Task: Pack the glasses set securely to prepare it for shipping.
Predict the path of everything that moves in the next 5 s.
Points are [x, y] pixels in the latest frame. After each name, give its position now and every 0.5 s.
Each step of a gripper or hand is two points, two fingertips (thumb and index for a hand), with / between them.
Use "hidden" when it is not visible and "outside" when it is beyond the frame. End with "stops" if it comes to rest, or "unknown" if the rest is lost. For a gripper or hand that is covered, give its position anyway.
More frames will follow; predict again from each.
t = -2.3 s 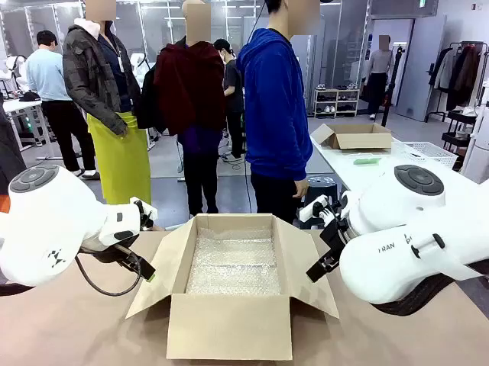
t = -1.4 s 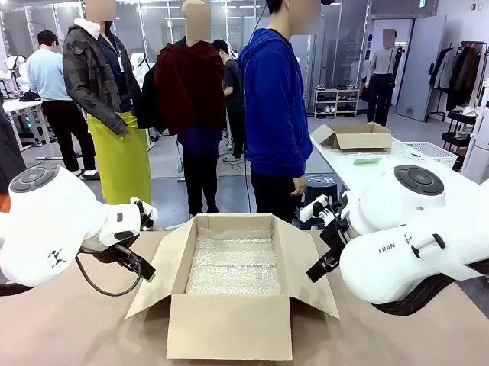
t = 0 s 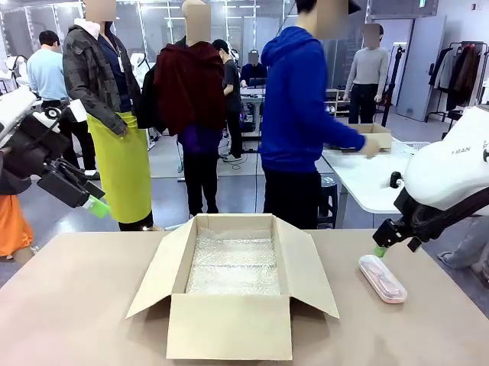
pink glasses in clear case: [383, 279] [383, 279] [383, 279] [383, 279] [383, 279] [383, 280] [390, 250] [370, 224] [286, 208] [239, 224] [238, 237]
green glasses in clear case: hidden [364, 125] [361, 123] [355, 113] [345, 113] [338, 120] [343, 127] hidden [359, 140] hidden hidden
hand on the left: [377, 146]/[375, 156] [417, 145]/[423, 151] [423, 138]/[427, 144] [377, 119]/[377, 125] [351, 114]/[354, 120] [342, 117]/[345, 124] [349, 121]/[351, 129] [350, 129]/[352, 138] [361, 130]/[359, 139] outside outside
hand on the right: outside outside outside outside [330, 109]/[338, 111] [328, 111]/[335, 115] outside outside [353, 128]/[369, 133] outside outside
robot's right gripper: [410, 251]/[378, 255] [415, 259]/[382, 261] [406, 272]/[373, 272] [398, 278]/[365, 278] [397, 284]/[365, 283] [392, 287]/[369, 287] [399, 260]/[376, 262] [381, 224]/[362, 233] [287, 208]/[285, 222] [243, 221]/[243, 235] [235, 240]/[235, 255]

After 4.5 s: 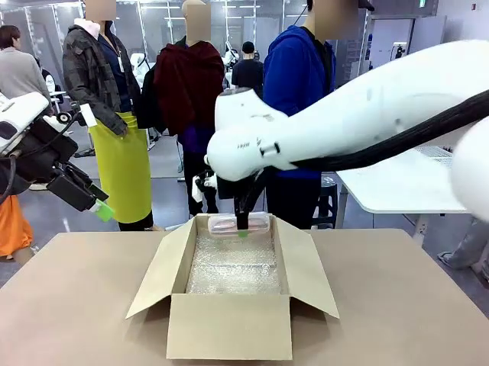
pink glasses in clear case: [239, 224] [238, 237] [237, 251] stops
hand on the left: outside outside [307, 138]/[309, 147] outside outside outside outside [315, 181]/[313, 190] [311, 183]/[310, 192] stops
robot's right gripper: [243, 221]/[243, 235] [235, 240]/[235, 255] [240, 234]/[239, 252] [241, 232]/[240, 252] [242, 232]/[241, 252] [242, 232]/[241, 252] [242, 224]/[241, 244] [268, 185]/[261, 204] [302, 205]/[284, 222] [356, 237]/[332, 249] [404, 231]/[375, 234]

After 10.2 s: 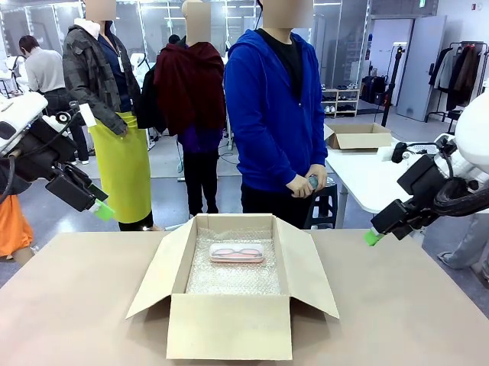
green glasses in clear case: [309, 183] [309, 183] [309, 183] [313, 181] [316, 180] [318, 179] [319, 178] [319, 180] [319, 187] [314, 199] [342, 218]
hand on the left: [312, 185]/[309, 194] [312, 185]/[309, 194] [313, 185]/[310, 194] [316, 184]/[314, 193] [319, 182]/[316, 191] [321, 181]/[318, 190] [322, 181]/[319, 190] [322, 183]/[319, 192] [323, 191]/[319, 201] [314, 196]/[313, 209] [339, 210]/[339, 227]
hand on the right: [306, 176]/[316, 191] [306, 176]/[316, 191] [306, 176]/[316, 190] [310, 175]/[320, 189] [313, 173]/[322, 187] [317, 172]/[324, 185] [318, 172]/[325, 185] [317, 173]/[325, 188] [318, 179]/[327, 193] [315, 191]/[323, 205] [320, 193]/[326, 201]

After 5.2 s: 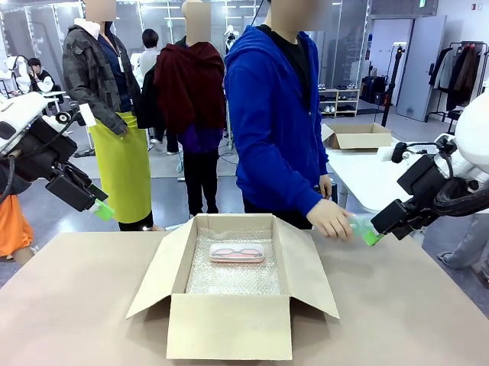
green glasses in clear case: [357, 226] [380, 271] stops
hand on the left: [353, 216]/[352, 236] [367, 258]/[371, 277] [342, 246]/[344, 263] [316, 234]/[316, 248] [291, 223]/[289, 234] [314, 194]/[313, 206] [337, 165]/[338, 178] [355, 158]/[357, 170] [370, 164]/[372, 175] [385, 171]/[387, 180] [385, 172]/[387, 181]
hand on the right: [322, 193]/[328, 198] [317, 178]/[321, 183] [325, 177]/[332, 181] [333, 176]/[344, 178] [342, 175]/[355, 176] [335, 157]/[346, 158] [328, 140]/[337, 141] [334, 137]/[342, 138] [350, 144]/[357, 146] [365, 151]/[372, 155] [364, 150]/[372, 154]
robot's right gripper: [395, 238]/[367, 241] [395, 238]/[367, 241] [395, 238]/[367, 241] [399, 232]/[374, 242] [396, 228]/[393, 248] [387, 243]/[396, 265] [381, 242]/[391, 265] [382, 244]/[392, 267] [376, 254]/[384, 276] [374, 266]/[382, 287] [376, 270]/[382, 285]

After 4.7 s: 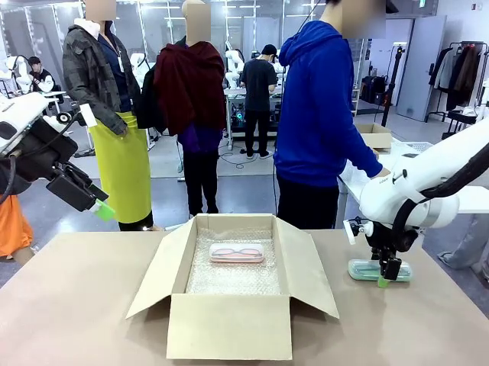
green glasses in clear case: [380, 271] [383, 266] [402, 232] [337, 222] [284, 221] [249, 231] [237, 257] [238, 273] stops
hand on the left: [391, 173]/[393, 182] [381, 171]/[383, 181] [362, 173]/[361, 183] [364, 167]/[365, 176] [362, 162]/[363, 171] [355, 158]/[353, 171] [378, 93]/[377, 102] [391, 67]/[390, 74] outside outside outside
hand on the right: [371, 154]/[378, 158] [359, 147]/[368, 152] [343, 136]/[351, 141] outside outside outside outside [338, 118]/[346, 117] outside outside outside
robot's right gripper: [374, 269]/[381, 288] [379, 264]/[385, 279] [396, 233]/[403, 246] [351, 218]/[357, 231] [276, 222]/[279, 234] [249, 231]/[252, 244] [235, 258]/[236, 272] [237, 263]/[238, 280] stops

